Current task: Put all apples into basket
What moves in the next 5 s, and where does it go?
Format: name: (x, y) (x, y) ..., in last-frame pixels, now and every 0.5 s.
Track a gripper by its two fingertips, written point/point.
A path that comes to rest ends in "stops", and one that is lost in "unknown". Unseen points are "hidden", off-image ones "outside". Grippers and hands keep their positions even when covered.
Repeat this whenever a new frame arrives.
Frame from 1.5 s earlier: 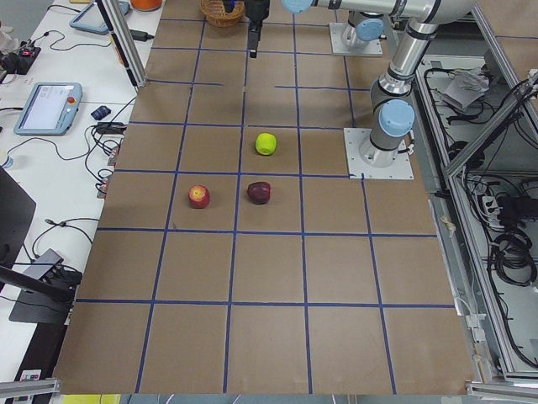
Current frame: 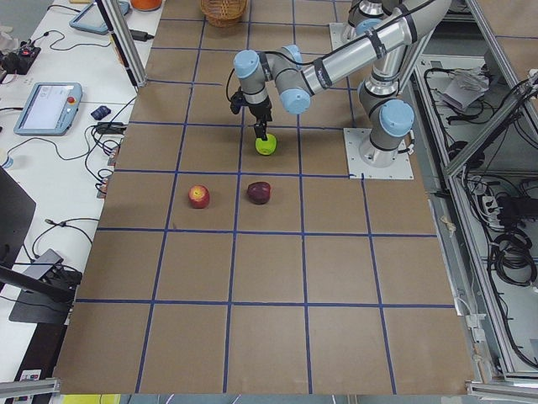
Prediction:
green apple: (266, 144) (264, 143) (263, 142) (260, 130) (256, 107) (251, 85) (249, 79) stops
robot's left gripper: (265, 140)/(270, 122) (264, 153)/(269, 136) (263, 154)/(267, 139) (252, 130)/(253, 117) (249, 90)/(249, 77) (250, 85)/(250, 73) (250, 86)/(249, 71) (244, 79)/(243, 62) (245, 96)/(245, 78) (251, 134)/(255, 117) (251, 176)/(259, 157)
robot's right gripper: outside outside outside outside outside outside (265, 1)/outside (267, 7)/outside (259, 30)/(260, 18) (256, 54)/(257, 42) (252, 69)/(253, 56)

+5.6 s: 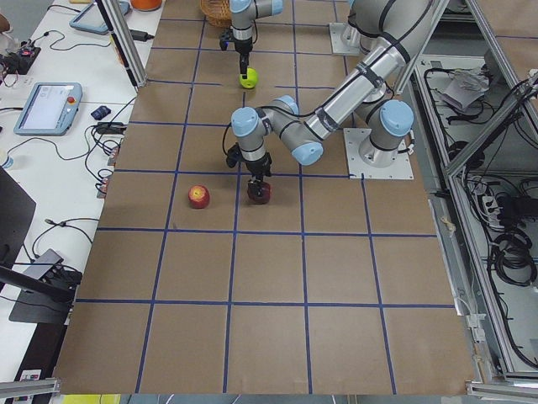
dark red apple: (259, 193) (259, 194) (259, 195) (257, 188) (252, 171) (247, 140) (244, 101) (245, 79) (247, 80) hidden hidden
robot's left gripper: (260, 196)/(268, 177) (259, 201)/(267, 183) (256, 204)/(263, 185) (256, 205)/(263, 190) (250, 192)/(257, 177) (243, 147)/(248, 133) (239, 101)/(240, 87) (242, 84)/(241, 70) (247, 85)/(246, 72) (245, 84)/(244, 68) (239, 84)/(237, 67)
robot's right gripper: (246, 80)/(248, 67) (246, 85)/(248, 72) (246, 86)/(247, 77) (239, 58)/(241, 48) (231, 7)/outside outside outside outside outside outside outside

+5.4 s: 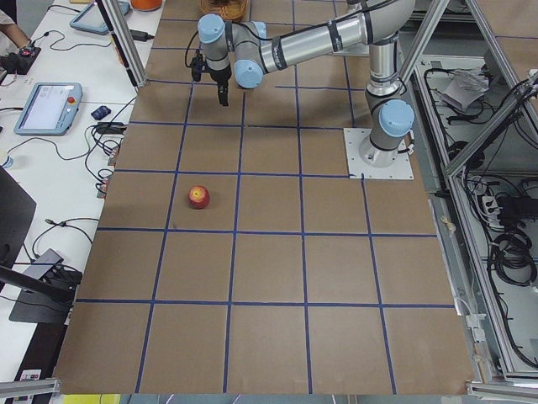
dark red apple: hidden hidden (246, 80) (246, 80) (245, 77) (243, 71) (241, 66) hidden hidden hidden hidden
red-yellow apple: (198, 197) (198, 197) (199, 197) (199, 198) (199, 198) (198, 196) (198, 195) (205, 164) (218, 123) (231, 86) (243, 85)
robot's left gripper: (226, 105)/(226, 86) (211, 149)/(217, 132) (206, 188)/(214, 168) (198, 202)/(206, 182) (197, 208)/(205, 188) (198, 209)/(205, 189) (196, 204)/(203, 188) (197, 173)/(204, 158) (212, 129)/(215, 115) (233, 93)/(233, 82) (249, 94)/(249, 82)
robot's right gripper: (223, 0)/outside (231, 36)/(229, 24) (243, 63)/(238, 51) (248, 77)/(243, 66) (249, 82)/(245, 71) (249, 86)/(244, 75) (243, 77)/(239, 68) (228, 21)/(230, 13) outside (220, 2)/outside (220, 6)/outside

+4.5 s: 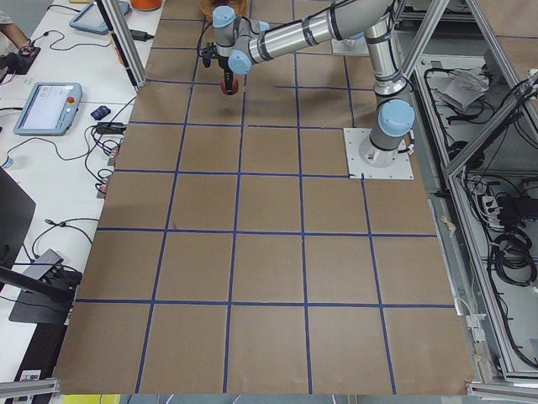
red-yellow apple: (230, 86) (242, 85) (250, 85) (250, 85) (250, 85) (250, 85) (250, 85) (250, 85) (249, 82) (246, 75) (242, 68)
robot's left gripper: (230, 95)/(230, 83) (248, 93)/(248, 82) (250, 92)/(248, 77) (244, 78)/(241, 63) (254, 64)/(252, 48) (273, 59)/(272, 43) (261, 67)/(263, 50) (259, 71)/(260, 54) stops
robot's right gripper: (220, 1)/outside (219, 6)/outside (223, 6)/outside outside (227, 5)/outside (238, 41)/(241, 29) (245, 68)/(249, 57) (246, 84)/(252, 74) (247, 89)/(253, 78) (247, 95)/(253, 84) (242, 84)/(247, 75)

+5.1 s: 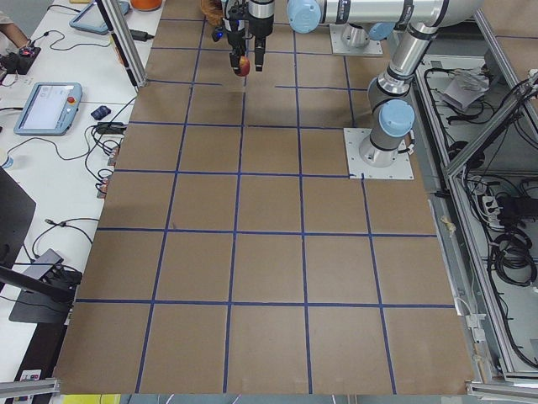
red-yellow apple: (241, 66) (233, 32) (227, 17) (222, 6) stops
robot's right gripper: (239, 76)/(244, 66) (229, 25)/(233, 16) (228, 1)/outside (226, 8)/outside (223, 14)/(224, 6) (225, 9)/outside outside outside outside outside outside

